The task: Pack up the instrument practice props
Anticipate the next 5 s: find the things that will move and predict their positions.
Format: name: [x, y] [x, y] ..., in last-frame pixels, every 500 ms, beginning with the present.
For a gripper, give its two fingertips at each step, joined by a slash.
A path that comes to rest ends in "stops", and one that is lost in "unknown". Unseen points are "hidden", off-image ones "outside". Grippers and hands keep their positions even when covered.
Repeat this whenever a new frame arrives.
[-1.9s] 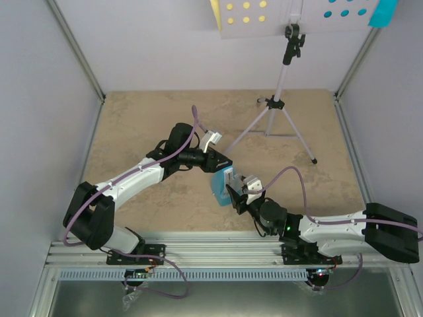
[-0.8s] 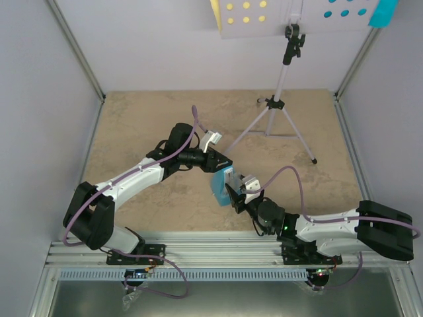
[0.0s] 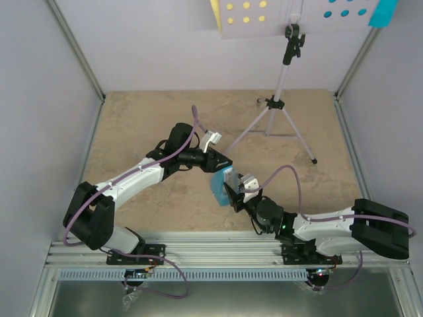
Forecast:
blue metronome: [224, 186] [221, 188] [219, 189] [219, 189] [219, 190] [220, 188] [221, 188] [221, 188] [219, 187] [208, 175] [211, 174]
clear plastic metronome cover: [231, 182] [228, 182] [225, 184] [225, 184] [225, 185] [224, 184] [224, 184] [224, 184] [223, 183] [214, 171] [216, 169]
robot's left gripper: [227, 160]/[232, 163] [227, 160]/[232, 163] [227, 161]/[231, 164] [226, 161]/[231, 164] [220, 155]/[231, 162] [200, 137]/[218, 152] [218, 163]/[230, 182] [218, 167]/[226, 180] [218, 167]/[225, 177] [200, 156]/[216, 162] [188, 170]/[210, 178]
robot's right gripper: [224, 183]/[237, 176] [221, 182]/[234, 174] [218, 185]/[231, 176] [217, 185]/[230, 177] [214, 193]/[235, 177] [235, 180]/[260, 163] [257, 159]/[282, 150] [264, 160]/[289, 153] [267, 159]/[292, 153] [271, 158]/[297, 154] [266, 160]/[291, 156]

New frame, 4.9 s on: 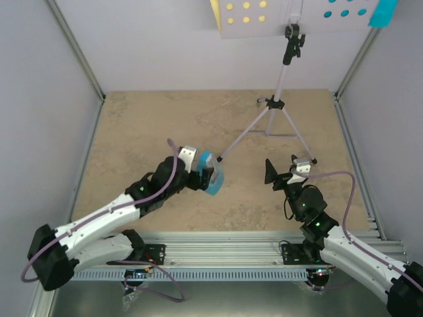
blue metronome: [210, 174] [214, 174] [218, 174] [220, 174] [222, 173] [223, 173] [223, 173] [222, 174] [222, 174] [220, 173] [199, 167]
clear plastic metronome cover: [215, 169] [219, 169] [224, 169] [227, 169] [228, 169] [229, 169] [229, 169] [229, 169] [229, 170] [227, 169] [206, 162]
robot's left gripper: [191, 162]/[214, 170] [181, 168]/[199, 176] [197, 173]/[210, 181] [203, 179]/[218, 190] [200, 185]/[218, 198] [202, 181]/[219, 193] [205, 181]/[215, 190] [204, 163]/[224, 175] [215, 153]/[236, 162] [217, 156]/[230, 163] [183, 152]/[198, 155]

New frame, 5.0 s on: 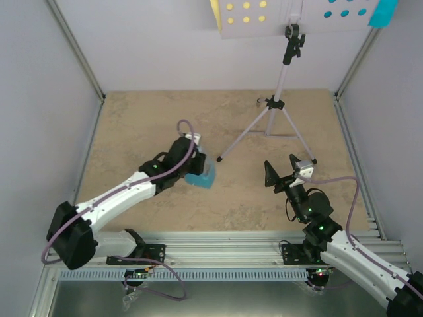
blue metronome: [201, 168] [184, 151] [193, 133] [191, 130] stops
clear plastic metronome cover: [208, 164] [191, 147] [197, 129] [194, 124] stops
tripod music stand with sheet music: [286, 66] [286, 66] [286, 66] [286, 66] [286, 66] [286, 66] [285, 66] [283, 69] [272, 80] [258, 94] [246, 106]
robot's left gripper: [191, 153]/[205, 156] [176, 134]/[189, 136] [189, 115]/[199, 122] [182, 99]/[202, 110] [156, 91]/[182, 96] [154, 100]/[180, 103] [154, 101]/[180, 103] [154, 101]/[180, 104] [191, 108]/[209, 119] [218, 132]/[229, 150] [229, 152]/[236, 165]
robot's right gripper: [266, 161]/[290, 155] [266, 161]/[291, 155] [266, 161]/[291, 155] [265, 162]/[289, 155] [272, 126]/[301, 123] [265, 85]/[289, 81] [272, 80]/[281, 78] [273, 78]/[279, 77] [260, 105]/[264, 102] [245, 130]/[246, 125] [243, 138]/[244, 133]

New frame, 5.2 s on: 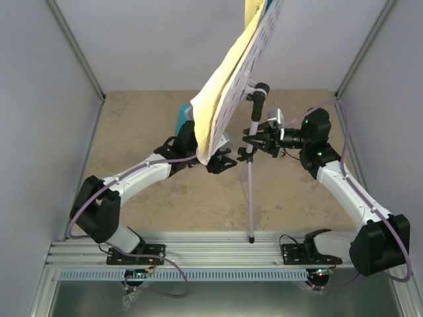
tripod music stand with sheet music: [246, 106] [265, 106] [274, 107] [235, 93] [207, 83] [206, 81] [206, 85] [206, 87] [208, 93] [212, 100] [215, 101]
robot's left gripper: [231, 153]/[237, 164] [233, 154]/[236, 161] [237, 163]/[238, 166] [221, 150]/[224, 151] [224, 138]/[227, 138] [228, 140]/[231, 140] [229, 148]/[232, 148] [227, 149]/[230, 149] [224, 153]/[239, 158] [222, 162]/[242, 173] [244, 173]/[250, 177]
robot's right gripper: [243, 138]/[244, 133] [244, 138]/[244, 133] [249, 143]/[258, 117] [258, 132]/[276, 116] [265, 134]/[285, 128] [247, 126]/[266, 115] [211, 88]/[224, 73] [203, 104]/[207, 97] [207, 108]/[209, 106] [214, 119]/[214, 115] [220, 127]/[219, 122]

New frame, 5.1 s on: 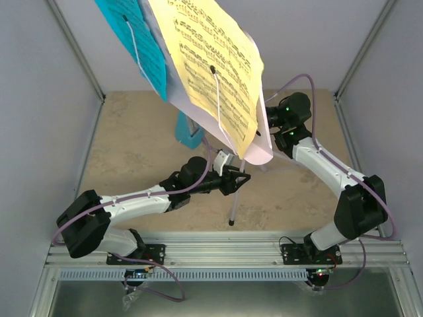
blue metronome: [190, 128] [190, 128] [185, 127] [180, 125] stops
clear plastic metronome cover: [192, 122] [192, 122] [187, 120] [182, 119] stops
tripod music stand with sheet music: [215, 101] [229, 104] [237, 97] [244, 91] [251, 86] [252, 77] [254, 72] stops
robot's left gripper: [245, 172]/[250, 177] [244, 175]/[246, 176] [229, 166]/[232, 167] [230, 161]/[232, 162] [223, 148]/[246, 155] [197, 143]/[218, 150] [189, 149]/[209, 157] [187, 146]/[207, 152] [174, 101]/[196, 110] [182, 58]/[206, 65] [187, 50]/[200, 51]
robot's right gripper: [221, 128]/[219, 123] [226, 131]/[225, 126] [224, 126]/[230, 107] [225, 112]/[231, 106] [233, 106]/[238, 102] [243, 96]/[246, 92] [243, 102]/[252, 89] [247, 121]/[261, 107] [254, 141]/[264, 126] [245, 93]/[251, 80] [234, 56]/[243, 52]

